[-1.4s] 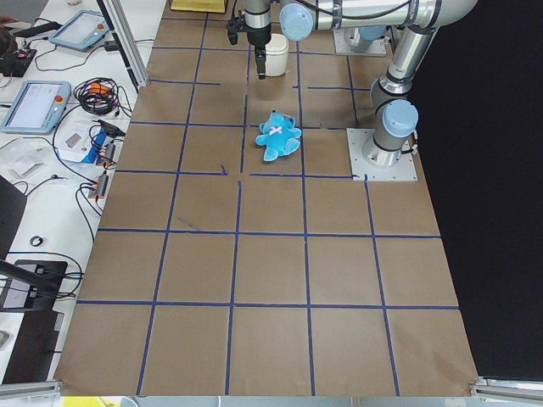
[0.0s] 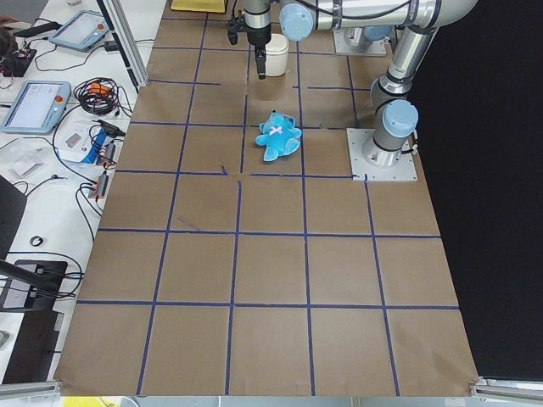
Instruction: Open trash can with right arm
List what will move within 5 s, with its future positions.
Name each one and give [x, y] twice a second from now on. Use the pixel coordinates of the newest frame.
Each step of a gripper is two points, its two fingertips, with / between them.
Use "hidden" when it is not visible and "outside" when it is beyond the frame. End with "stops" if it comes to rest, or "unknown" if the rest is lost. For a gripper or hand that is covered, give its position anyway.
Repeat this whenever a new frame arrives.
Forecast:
right gripper: outside [274, 30]/[274, 28] [274, 34]/[274, 33] [275, 39]/[274, 37] [275, 40]/[274, 38] [274, 41]/[273, 39] [274, 42]/[273, 40] outside outside outside outside

